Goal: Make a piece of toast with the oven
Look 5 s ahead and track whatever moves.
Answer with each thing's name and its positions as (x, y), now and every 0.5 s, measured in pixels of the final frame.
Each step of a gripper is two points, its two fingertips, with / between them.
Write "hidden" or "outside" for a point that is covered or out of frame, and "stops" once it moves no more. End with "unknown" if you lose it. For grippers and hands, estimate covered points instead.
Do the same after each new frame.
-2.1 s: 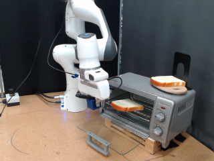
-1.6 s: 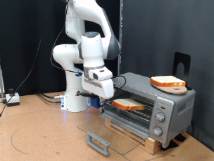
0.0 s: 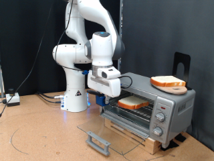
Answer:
black spatula with blue grip block: (107, 100) (96, 102) (94, 100) (91, 84) (96, 74) (107, 69) (118, 63) (123, 65) (126, 68) (129, 72) (129, 74)
gripper: (106, 102)/(100, 100) (94, 104)/(90, 102) (93, 102)/(88, 100) (91, 85)/(88, 84) (97, 77)/(94, 75) (112, 69)/(109, 67) (118, 66)/(115, 63) (126, 62)/(122, 59) (128, 66)/(124, 64) (128, 74)/(125, 71) (133, 73)/(127, 69)

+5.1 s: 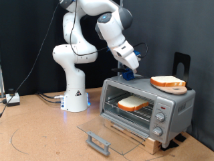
gripper: (133, 71)/(127, 67) (134, 59)/(125, 56) (125, 61)/(117, 58) (111, 65)/(104, 62) (98, 70)/(93, 66) (100, 70)/(101, 62) (93, 76)/(100, 65) (90, 77)/(98, 61) (80, 85)/(90, 69) (80, 89)/(89, 73) (72, 103)/(83, 88)

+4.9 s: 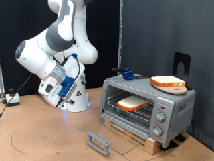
glass oven door with gray handle: (111, 134) (111, 134) (111, 134) (111, 134) (111, 134) (111, 134) (111, 134) (111, 130) (113, 121) (119, 114) (124, 108)
gripper: (74, 102)/(84, 85) (76, 101)/(84, 85) (68, 116)/(77, 99) (69, 117)/(77, 99) (61, 131)/(70, 114) (62, 140)/(71, 123) (77, 135)/(83, 118) (87, 123)/(91, 106) (88, 109)/(90, 91) (93, 98)/(93, 81) (98, 90)/(99, 73)

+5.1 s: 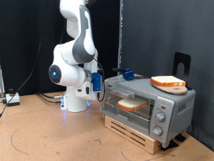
gripper: (100, 88)/(100, 72) (105, 87)/(106, 71) (94, 93)/(98, 77) (93, 94)/(97, 78) (95, 102)/(100, 85) (99, 106)/(104, 88) (108, 112)/(111, 93) (118, 108)/(118, 88) (130, 117)/(131, 96) (134, 128)/(137, 107) (132, 134)/(136, 114)

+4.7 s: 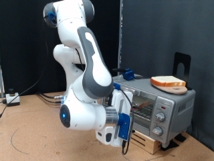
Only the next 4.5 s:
gripper: (133, 129)/(137, 109) (133, 138)/(137, 118) (142, 142)/(144, 122) (150, 141)/(152, 121) (154, 141)/(156, 122) (155, 135)/(156, 128) (156, 133)/(156, 131) (156, 133)/(155, 130) (156, 132)/(156, 129) (151, 135)/(150, 121)

